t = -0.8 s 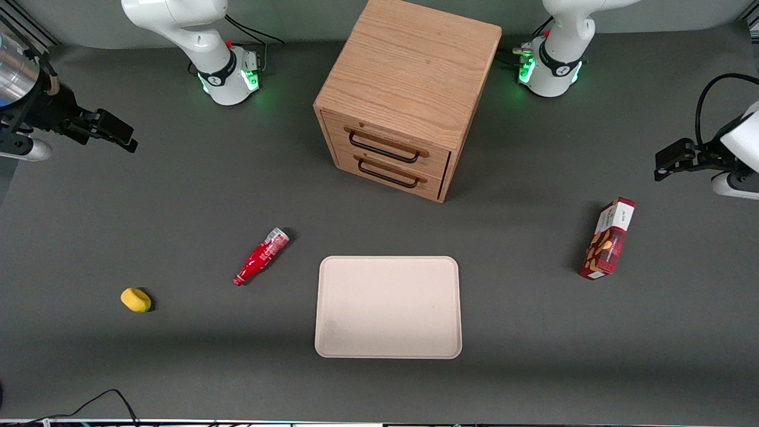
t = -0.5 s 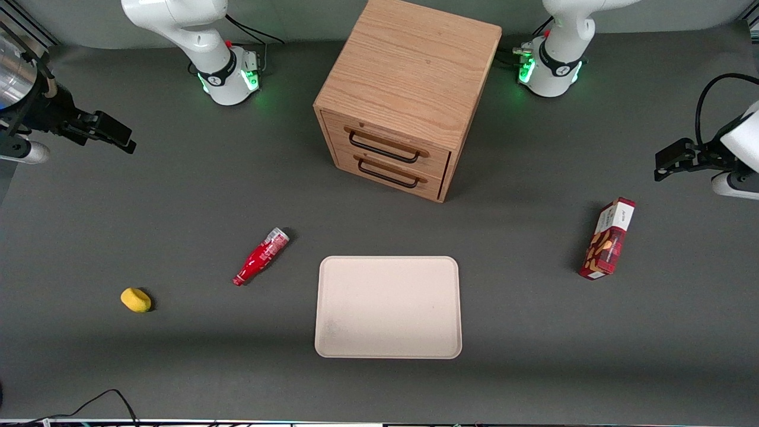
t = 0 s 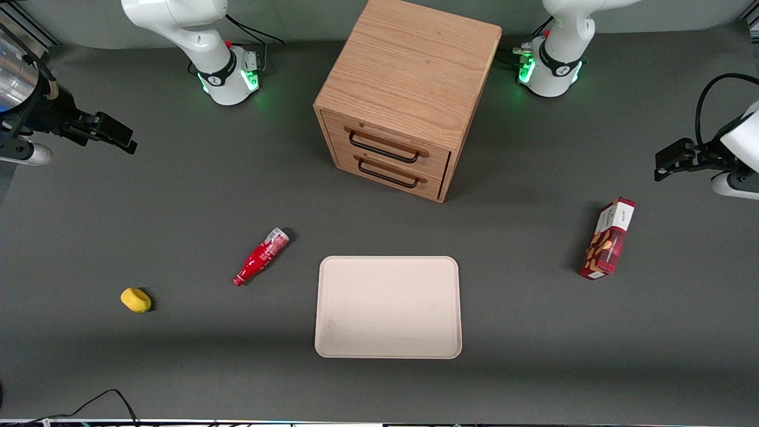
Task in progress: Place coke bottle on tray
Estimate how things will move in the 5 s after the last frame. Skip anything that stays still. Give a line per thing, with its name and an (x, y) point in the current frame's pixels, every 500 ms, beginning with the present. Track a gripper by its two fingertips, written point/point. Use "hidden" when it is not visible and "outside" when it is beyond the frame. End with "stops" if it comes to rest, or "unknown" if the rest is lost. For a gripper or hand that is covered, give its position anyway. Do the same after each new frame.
red coke bottle: (262, 255) (262, 255) (262, 255) (262, 255) (262, 255) (262, 255) (262, 255) (262, 255) (250, 259) (241, 264) (261, 281)
gripper: (90, 143)/(134, 150) (90, 144)/(134, 151) (128, 177)/(167, 189) (213, 233)/(243, 254) (243, 253)/(267, 274) (252, 248)/(275, 269) (253, 245)/(275, 265) (258, 250)/(271, 261) (246, 253)/(261, 263) (206, 257)/(228, 262) (252, 277)/(275, 278)

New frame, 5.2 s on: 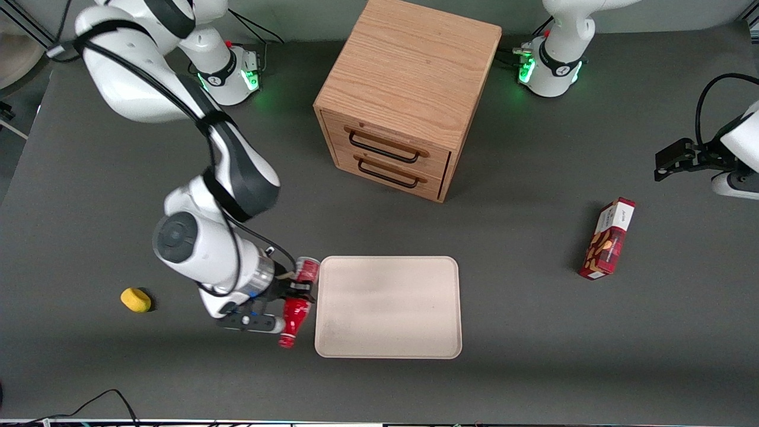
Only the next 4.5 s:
red coke bottle: (298, 300) (328, 302) (332, 304) (337, 304) stops
gripper: (291, 297)/(311, 298) (326, 301)/(344, 302) (322, 302)/(340, 301) (314, 304)/(345, 303) (314, 304)/(345, 303) (313, 306)/(344, 306) (299, 310)/(332, 310) (199, 267)/(242, 271) (81, 182)/(128, 193) (99, 157)/(138, 167)

